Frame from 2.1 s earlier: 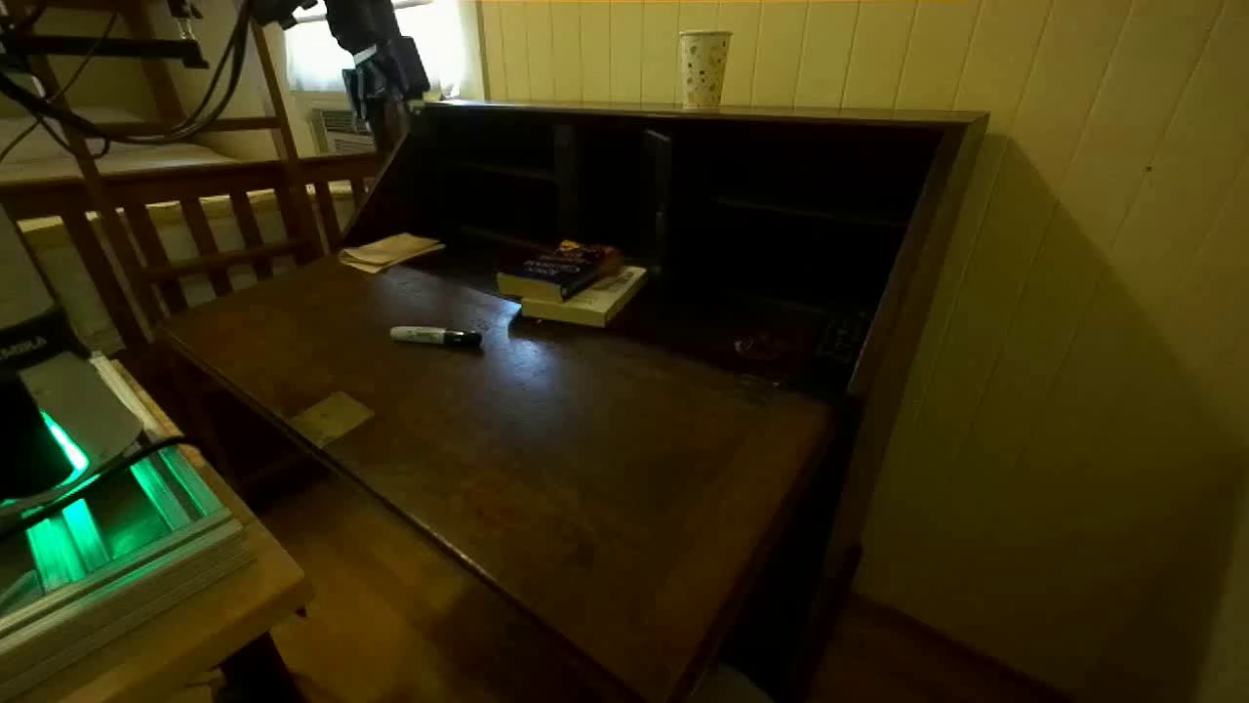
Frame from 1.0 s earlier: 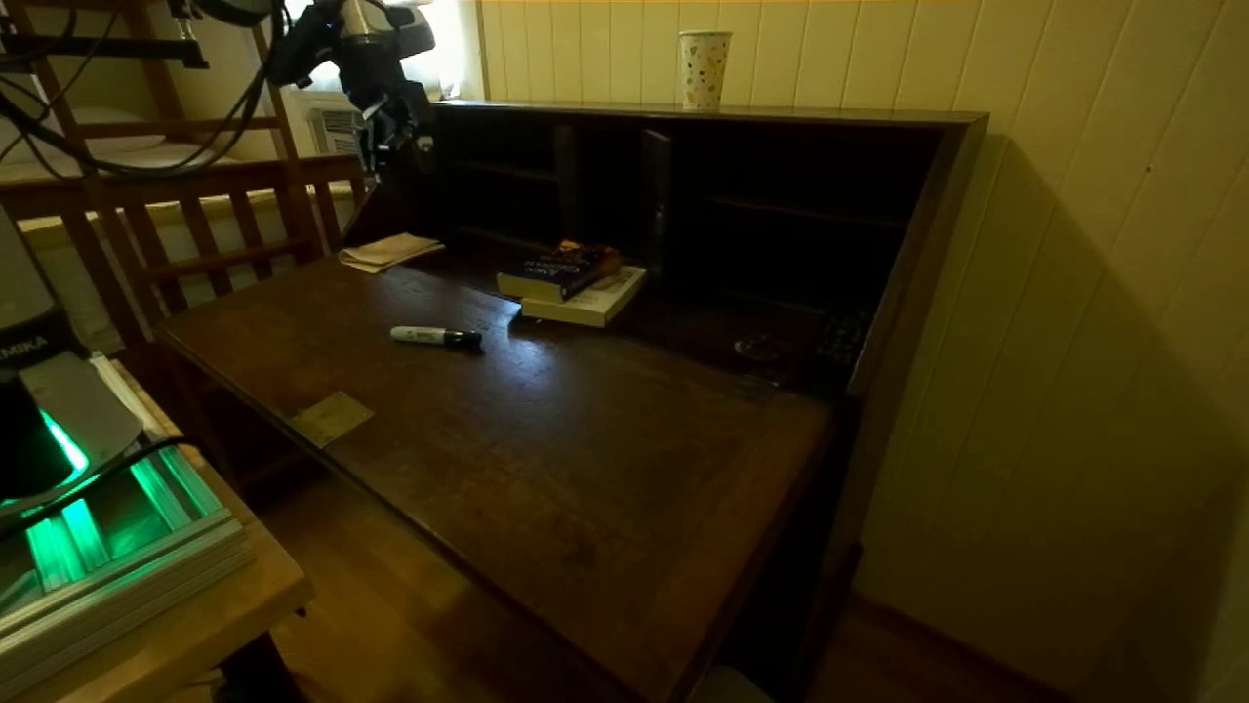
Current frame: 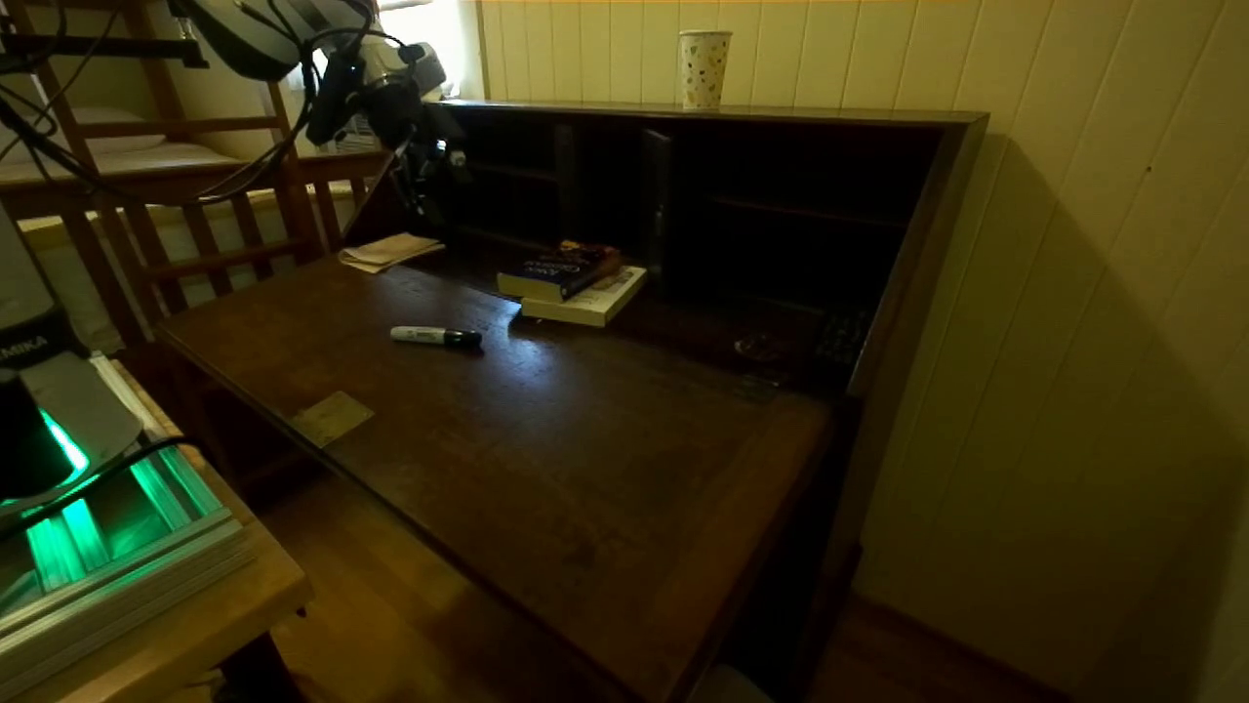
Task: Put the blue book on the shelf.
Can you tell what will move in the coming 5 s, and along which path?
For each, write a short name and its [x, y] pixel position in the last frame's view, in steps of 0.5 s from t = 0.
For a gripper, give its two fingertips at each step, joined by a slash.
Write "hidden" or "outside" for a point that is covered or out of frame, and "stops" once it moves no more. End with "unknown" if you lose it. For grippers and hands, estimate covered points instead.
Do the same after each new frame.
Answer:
gripper: [469, 184]/[445, 222] [466, 214]/[444, 256] [487, 230]/[470, 275] [504, 236]/[486, 282] [509, 247]/[491, 293] [520, 244]/[503, 291] [530, 247]/[513, 294] [539, 242]/[523, 291] [543, 249]/[528, 291] [542, 272]/[536, 290] [543, 270]/[538, 285]

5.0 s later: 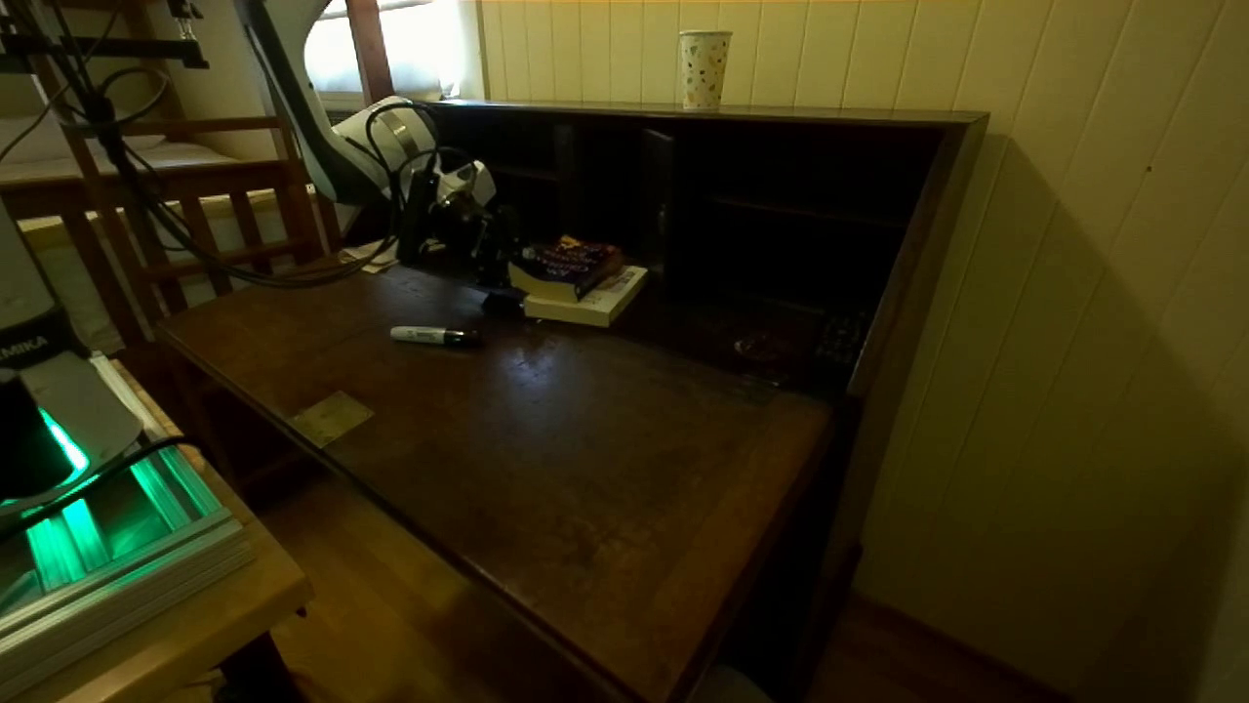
dark blue book: [568, 269] [572, 253] [576, 237] [579, 226] [581, 218] [580, 210] [582, 207] [585, 207] [595, 207] [606, 211] [615, 214]
gripper: [543, 270]/[538, 285] [546, 253]/[539, 267] [556, 242]/[548, 254] [565, 233]/[556, 242] [566, 230]/[554, 235] [564, 222]/[551, 225] [567, 221]/[554, 222] [568, 221]/[555, 222] [584, 219]/[571, 220] [597, 218]/[584, 218] [604, 226]/[592, 226]

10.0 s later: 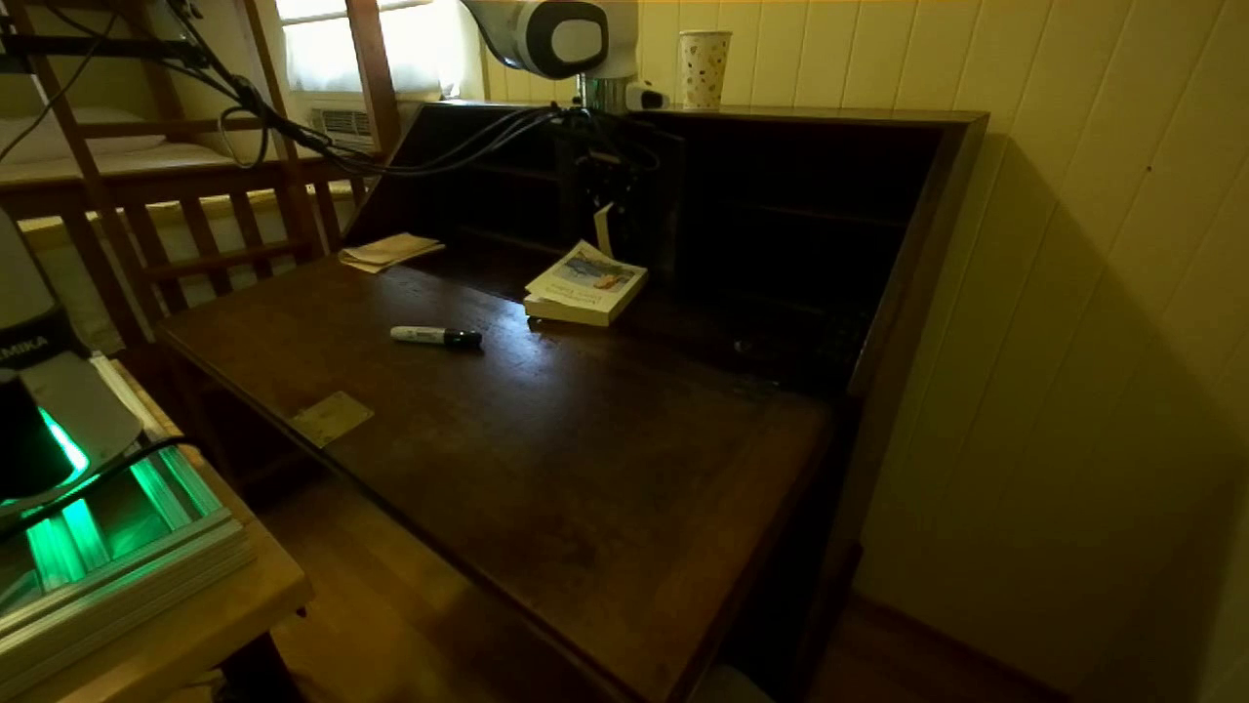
gripper: [619, 224]/[606, 221] [621, 224]/[606, 219] [627, 224]/[593, 214] [632, 217]/[594, 209] [635, 199]/[599, 196] [614, 204]/[578, 200] [596, 216]/[575, 212] [593, 219]/[591, 218] [593, 226]/[593, 226] [600, 226]/[600, 226] [605, 228]/[605, 228]

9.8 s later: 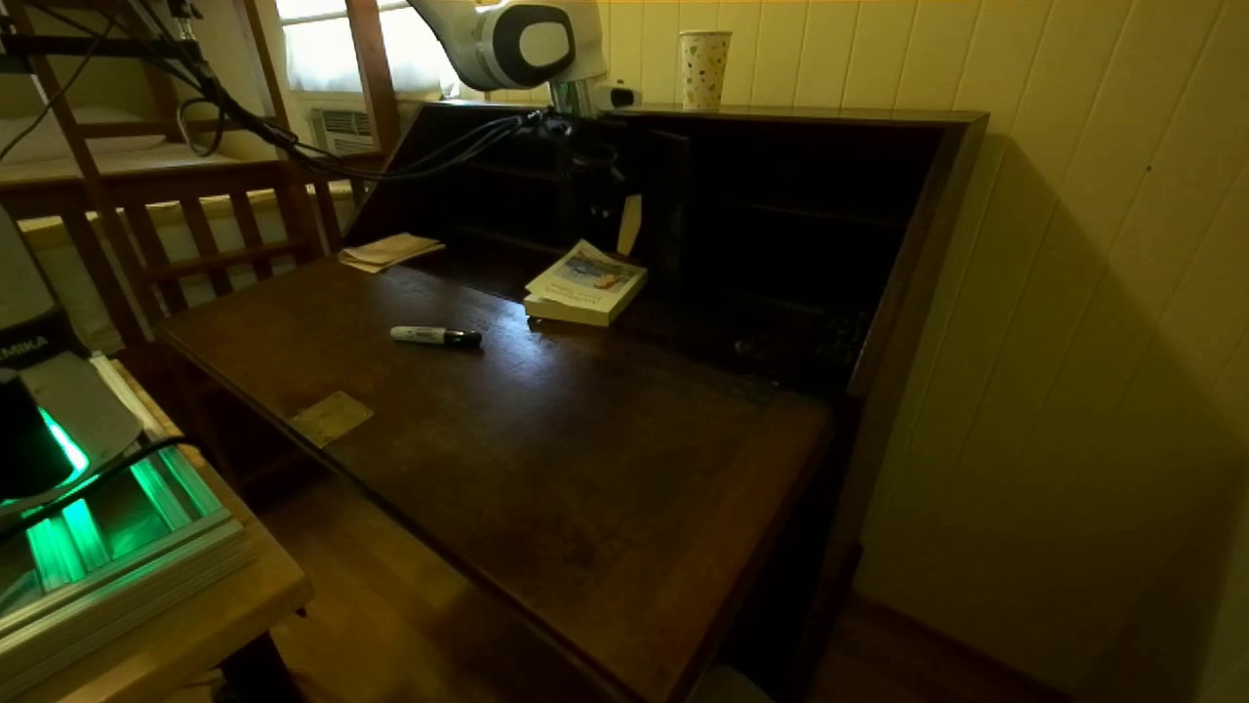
white paperback book: [586, 289] [586, 289] [586, 291] [570, 286] [544, 277] [519, 270] [498, 265] [490, 263] stops
gripper: [607, 228]/[607, 228] [597, 243]/[597, 243] [587, 271]/[587, 271] [566, 274]/[566, 274] [539, 266]/[539, 266] [513, 258]/[513, 258] [494, 253]/[493, 253] [485, 251]/[485, 251] [485, 250]/[484, 250] [492, 235]/[492, 235] [516, 202]/[516, 202]

